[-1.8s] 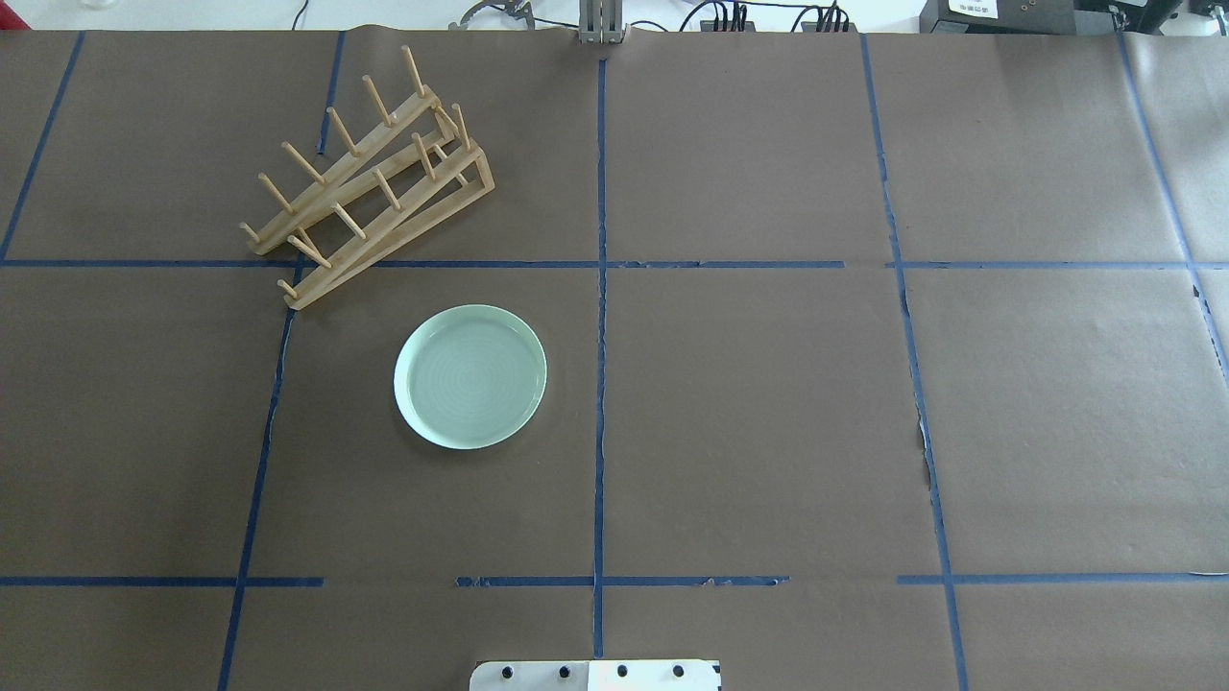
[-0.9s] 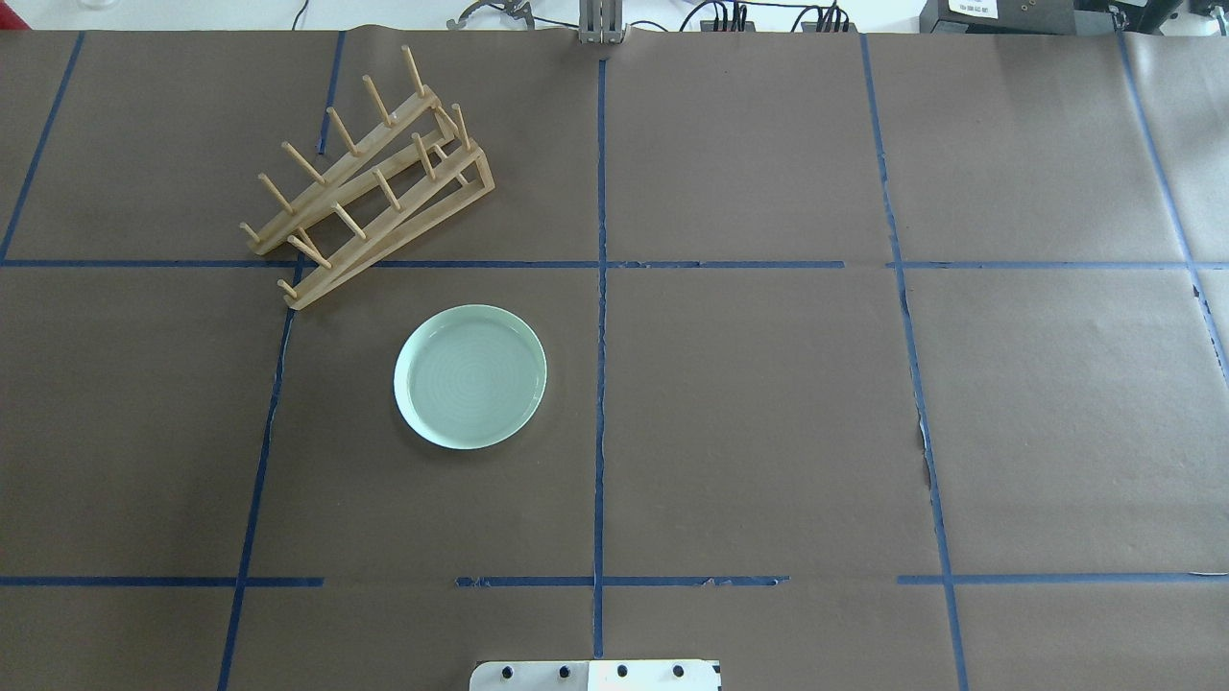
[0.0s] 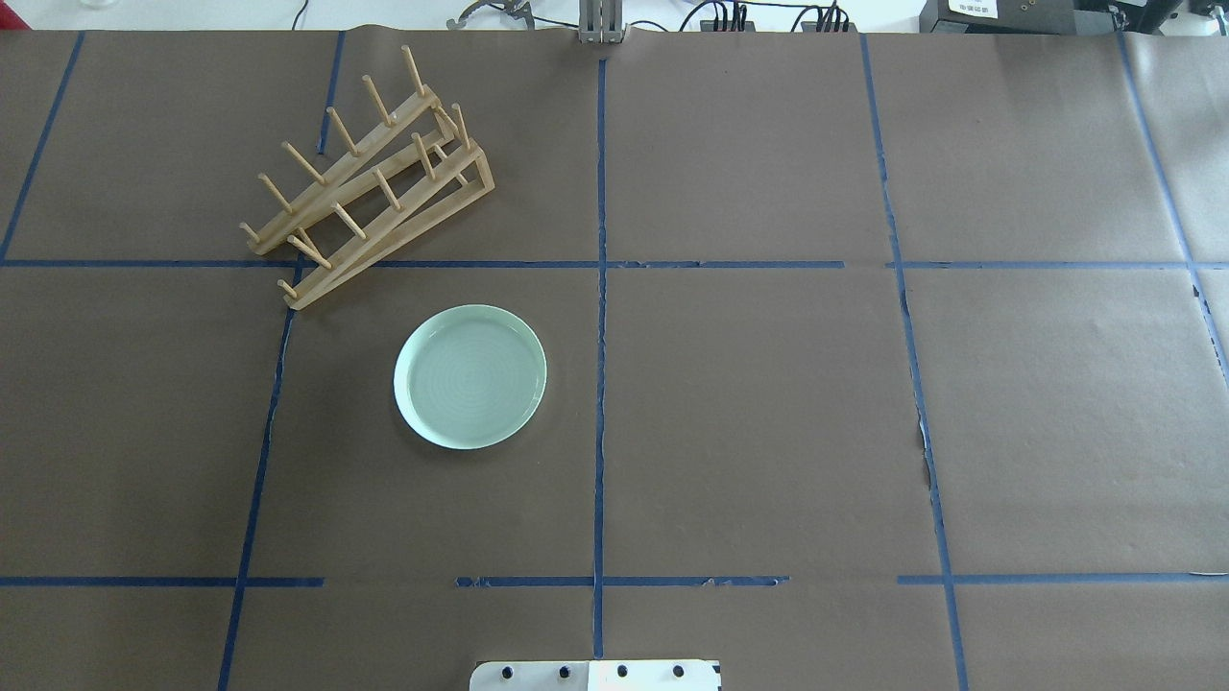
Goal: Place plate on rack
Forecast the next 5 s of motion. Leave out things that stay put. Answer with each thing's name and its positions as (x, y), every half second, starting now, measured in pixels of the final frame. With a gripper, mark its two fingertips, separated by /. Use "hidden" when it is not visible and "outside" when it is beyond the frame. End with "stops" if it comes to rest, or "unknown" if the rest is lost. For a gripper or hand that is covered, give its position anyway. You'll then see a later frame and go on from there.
pale green plate: (470, 376) (470, 376) (470, 376) (470, 376) (470, 376) (470, 376) (470, 376) (473, 377) (489, 331) (483, 200) (435, 99)
robot's left gripper: outside (57, 246)/(135, 230) (354, 335)/(434, 312) (491, 376)/(565, 357) (505, 380)/(575, 370) (518, 384)/(575, 377) (530, 385)/(567, 380) (545, 378)/(550, 378) (559, 315)/(561, 314) (547, 129)/(549, 127) (450, 19)/(451, 16)

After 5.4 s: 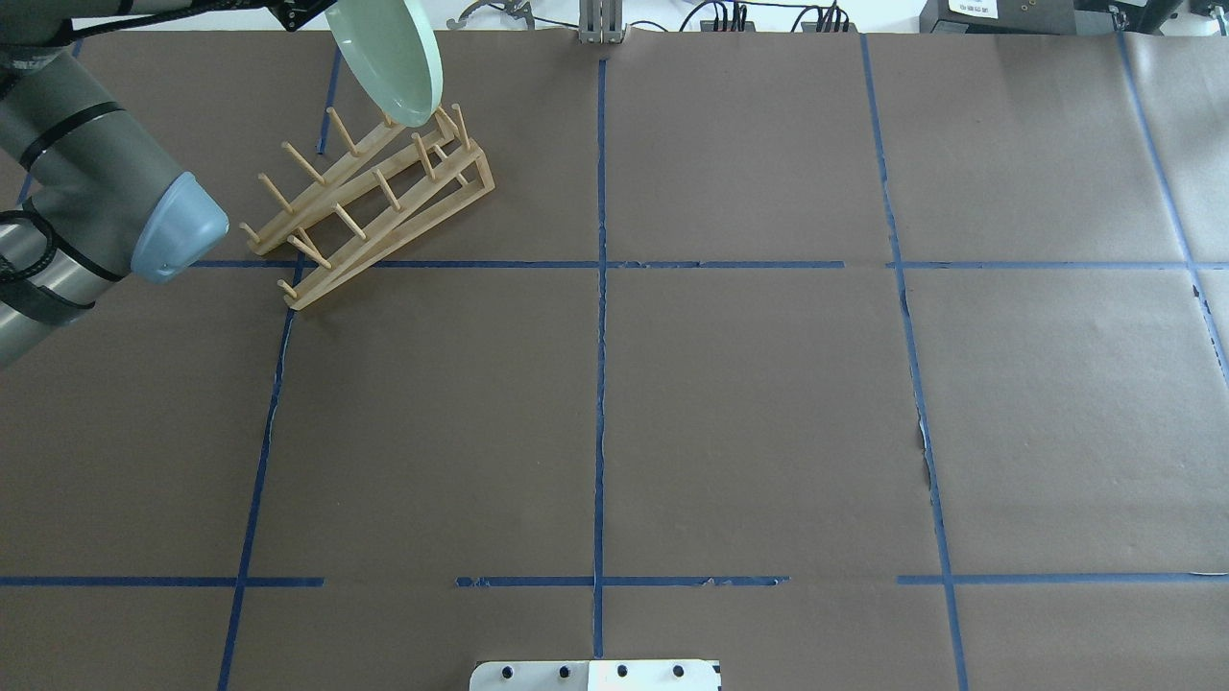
pale green plate: (384, 46) (388, 21) (408, 44) (410, 57) (410, 72) (415, 83) stops
robot's left gripper: outside outside outside outside (419, 10)/(420, 8) (427, 29)/(428, 27) (429, 39)/(430, 37) (416, 50)/(435, 10) (316, 56)/outside (99, 110)/(150, 76) outside

